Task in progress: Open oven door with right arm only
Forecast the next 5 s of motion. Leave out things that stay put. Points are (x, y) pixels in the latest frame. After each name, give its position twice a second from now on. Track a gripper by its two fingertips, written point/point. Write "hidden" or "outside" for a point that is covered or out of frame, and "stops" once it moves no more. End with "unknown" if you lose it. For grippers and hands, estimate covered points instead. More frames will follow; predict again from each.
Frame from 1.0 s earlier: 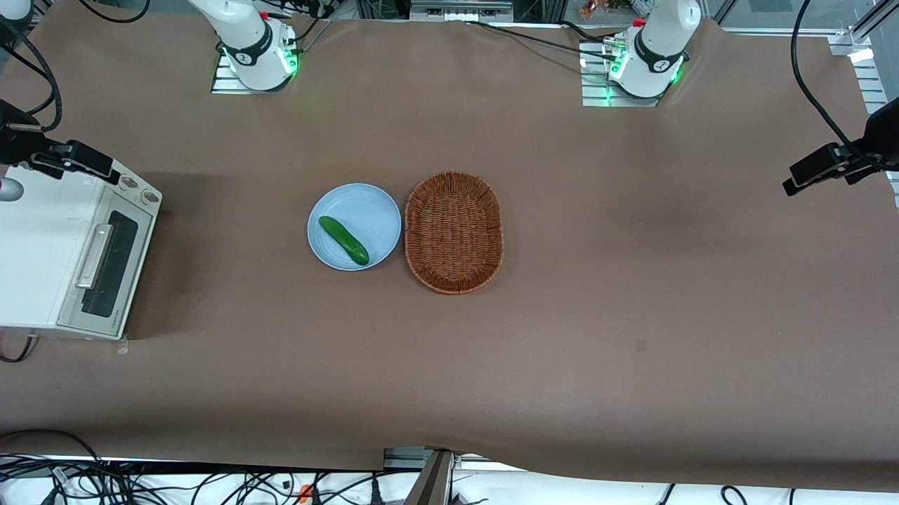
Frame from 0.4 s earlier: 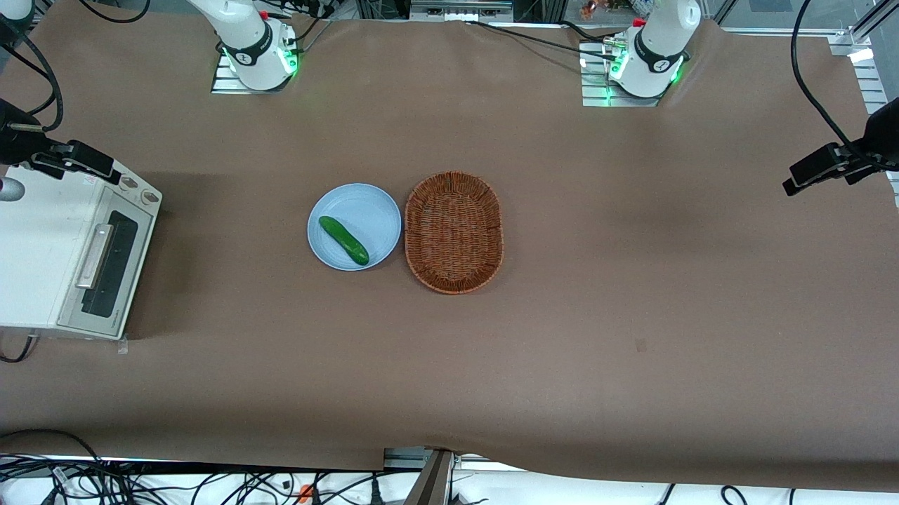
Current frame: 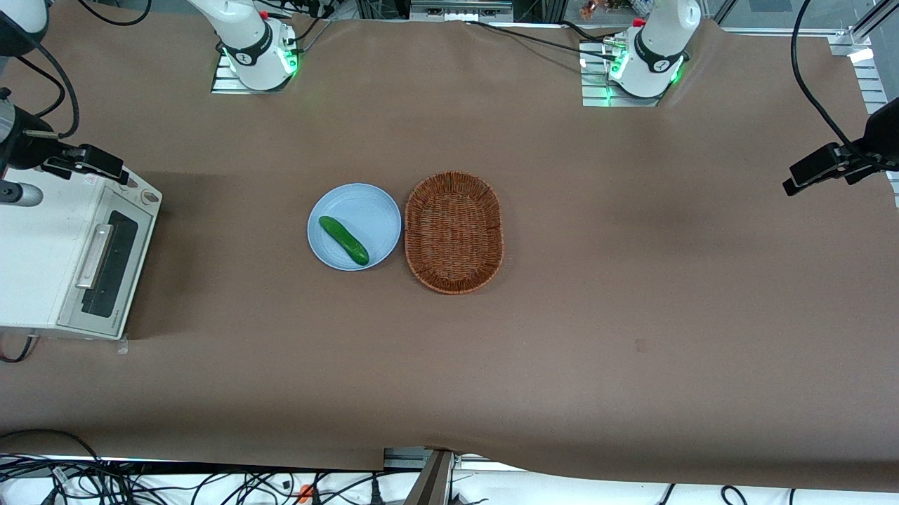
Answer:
oven door with glass window: (108, 262) (108, 262) (108, 262) (108, 262) (108, 262) (108, 262) (115, 263) (126, 263) (138, 264) (151, 268) (164, 272)
gripper: (73, 175)/(124, 180) (99, 196)/(139, 200) (94, 233)/(94, 233) (86, 252)/(86, 252) (88, 263)/(88, 263) (89, 263)/(90, 263) (90, 263)/(90, 263) (114, 265)/(114, 265) (147, 271)/(147, 271) (183, 281)/(184, 281) (199, 286)/(199, 286)

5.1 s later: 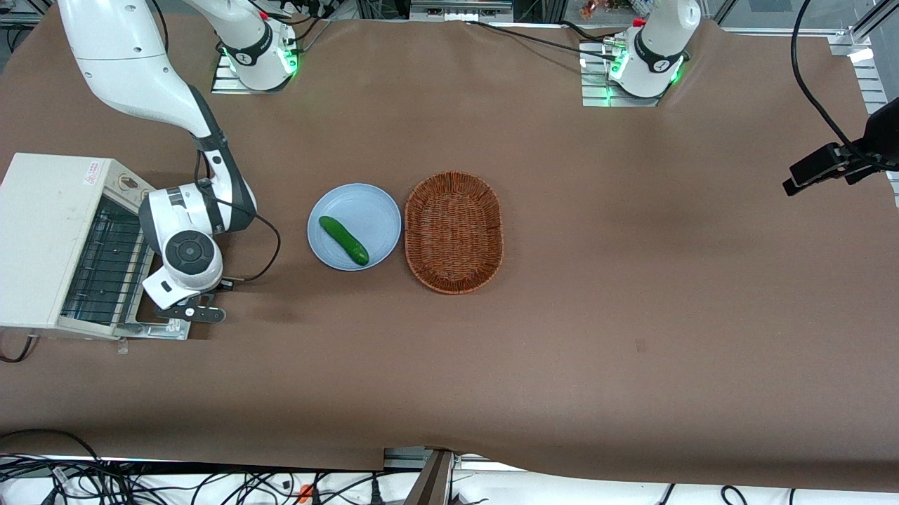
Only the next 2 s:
gripper: (202, 287)/(203, 287) (231, 288)/(232, 288) (202, 268)/(230, 270) (99, 186)/(149, 185) (96, 184)/(145, 183)

